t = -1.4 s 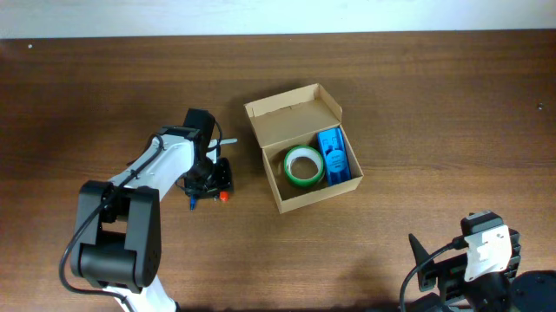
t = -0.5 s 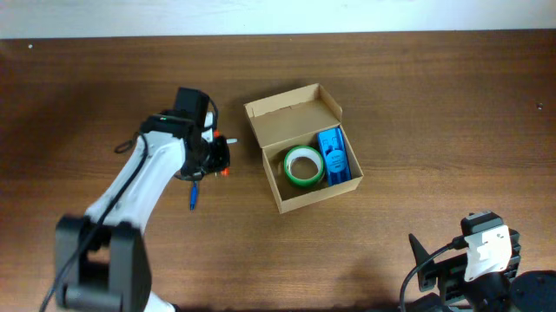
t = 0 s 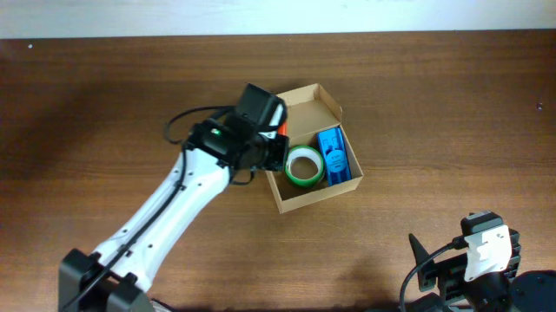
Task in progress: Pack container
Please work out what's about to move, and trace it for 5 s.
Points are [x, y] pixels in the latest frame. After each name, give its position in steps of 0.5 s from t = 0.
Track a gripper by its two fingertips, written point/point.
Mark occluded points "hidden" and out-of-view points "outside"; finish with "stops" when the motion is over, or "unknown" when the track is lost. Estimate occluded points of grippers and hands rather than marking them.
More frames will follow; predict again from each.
orange and black stationery tool: [280, 146] [294, 158] [309, 170] [320, 181] [319, 189] stops
robot's left gripper: [273, 153]/[279, 154] [285, 168]/[290, 172] [301, 179]/[306, 184] [309, 183]/[312, 188] [307, 184]/[312, 193] [305, 177]/[316, 198] [270, 134]/[293, 144] [194, 165]/[238, 158] [174, 208]/[213, 196] [176, 210]/[213, 201] [182, 198]/[210, 195]

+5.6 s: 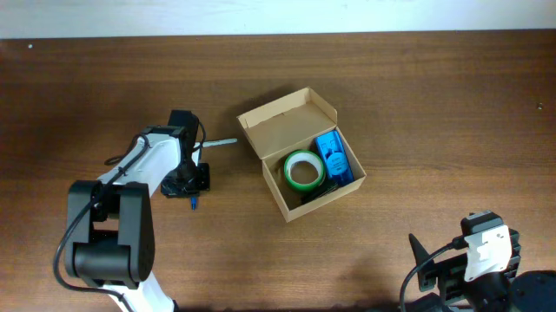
blue pen: [195, 181] hidden hidden [318, 180] hidden hidden hidden hidden hidden hidden hidden
robot's left gripper: [194, 196]/[195, 196] [203, 168]/[204, 168] [276, 154]/[277, 154] [298, 176]/[299, 177] [304, 192]/[304, 192] [307, 198]/[307, 199] [304, 190]/[315, 202] [283, 132]/[299, 138] [211, 110]/[221, 97] [212, 141]/[219, 115] [207, 150]/[209, 126]

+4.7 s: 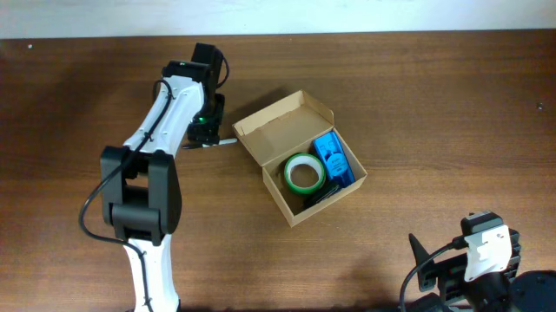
grey marker with black cap: [209, 144] [209, 144] [209, 143] [211, 133] [216, 107] [270, 141] [311, 180] [313, 191] [318, 194] stops
robot's left gripper: [210, 143]/[214, 118] [208, 152]/[210, 128] [213, 144]/[213, 143] [211, 141]/[211, 141] [211, 102]/[211, 101] [289, 138]/[290, 138] [307, 181]/[308, 182] [315, 192]/[316, 193] [320, 190]/[322, 193] [318, 172]/[334, 186] [244, 139]/[280, 138]

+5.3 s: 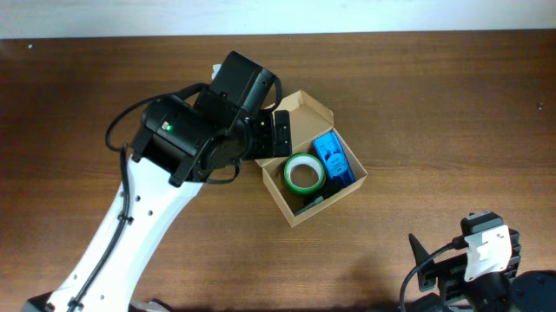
cardboard box with lid: [300, 157] [300, 157] [300, 157] [300, 157] [300, 155] [300, 151] [300, 146] [298, 142] [296, 136] [294, 131] [296, 149]
orange and black stationery tool: [321, 194] [321, 194] [321, 194] [321, 194] [320, 193] [318, 192] [315, 190] [311, 185] [304, 179] [298, 172] hidden
grey marker with black cap: [320, 197] [320, 197] [320, 197] [320, 197] [319, 196] [317, 195] [315, 194] [310, 189] [303, 183] [296, 176] hidden
green tape roll: [304, 173] [304, 173] [304, 173] [304, 173] [304, 172] [302, 170] [301, 168] [298, 163] [293, 156] [288, 149] hidden
blue rectangular pack: [334, 159] [334, 159] [334, 159] [334, 159] [334, 159] [334, 159] [333, 158] [330, 155] [326, 150] [321, 146] hidden
robot's left gripper: [230, 140]/[284, 136] [226, 139]/[280, 131] [202, 119]/[220, 105] [201, 117]/[201, 117] [216, 152]/[216, 152] [235, 166]/[235, 166] [254, 149]/[254, 149] [251, 122]/[251, 122] [249, 102]/[249, 102] [251, 97]/[251, 97] [252, 108]/[252, 108]
robot's right gripper: [411, 235]/[468, 216] [411, 210]/[471, 191] [381, 103]/[411, 95] [370, 97]/[370, 97] [352, 106]/[352, 106] [337, 114]/[337, 114] [325, 113]/[325, 113] [325, 111]/[325, 111] [325, 104]/[325, 104] [330, 96]/[330, 96] [336, 104]/[336, 104]

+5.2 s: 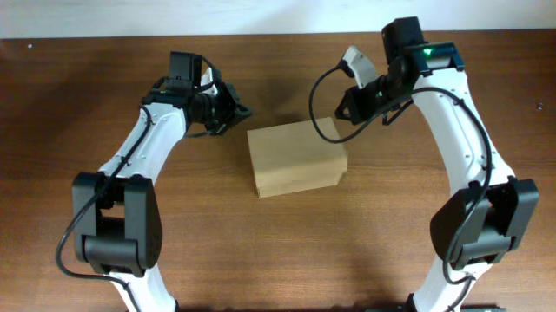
robot's left gripper: [251, 111]/[251, 111] [219, 117]/[219, 117] [209, 121]/[209, 121] [203, 122]/[211, 117] [182, 119]/[223, 98] [151, 133]/[211, 125] [126, 208]/[185, 197] [128, 240]/[179, 231] [133, 241]/[183, 233] [133, 247]/[183, 239] [124, 248]/[175, 236]
robot's right gripper: [337, 114]/[337, 114] [292, 150]/[292, 150] [295, 170]/[295, 170] [290, 171]/[300, 167] [288, 152]/[326, 127] [390, 193]/[444, 157] [416, 277]/[469, 239] [403, 285]/[451, 254] [406, 290]/[455, 259] stops

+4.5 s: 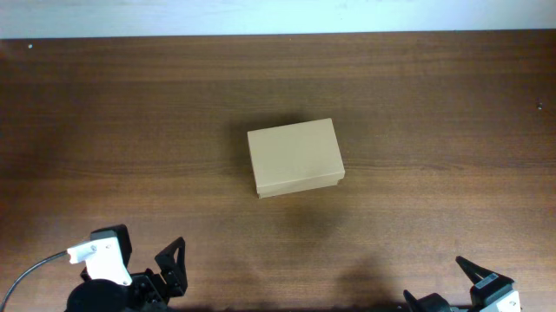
robot's left gripper: [133, 247]/[183, 239] [124, 248]/[175, 236] [112, 232]/[161, 215] [118, 234]/[167, 222] [130, 238]/[177, 231] stops
robot's right gripper: [406, 290]/[455, 259] [406, 290]/[455, 259] [406, 290]/[455, 259] [406, 290]/[455, 259] [406, 290]/[455, 259] [406, 290]/[455, 259] [406, 290]/[455, 259] [404, 240]/[458, 221] [398, 218]/[446, 214] [385, 229]/[428, 225] [384, 230]/[427, 226]

